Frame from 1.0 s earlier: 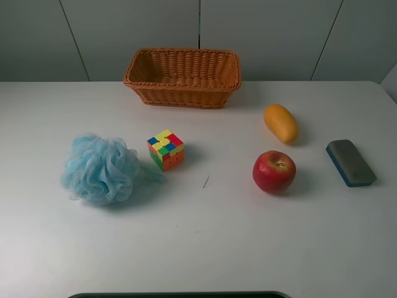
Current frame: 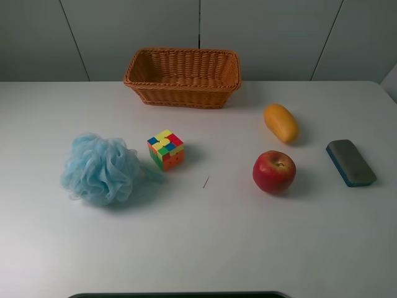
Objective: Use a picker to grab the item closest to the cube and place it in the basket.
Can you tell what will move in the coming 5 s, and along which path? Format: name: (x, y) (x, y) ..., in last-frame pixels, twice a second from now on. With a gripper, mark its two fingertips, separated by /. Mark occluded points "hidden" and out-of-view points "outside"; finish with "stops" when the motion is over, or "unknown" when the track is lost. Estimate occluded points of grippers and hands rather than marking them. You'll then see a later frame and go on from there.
blue mesh bath sponge: (102, 169) (102, 170) (102, 171) (101, 172) (99, 174) (115, 66) (137, 29) (164, 48) (169, 64) (169, 68) (169, 68)
black robot gripper: outside outside outside (112, 165)/(100, 158) (114, 166)/(106, 161) outside outside (184, 56)/(176, 45) (180, 47)/(169, 45) outside outside

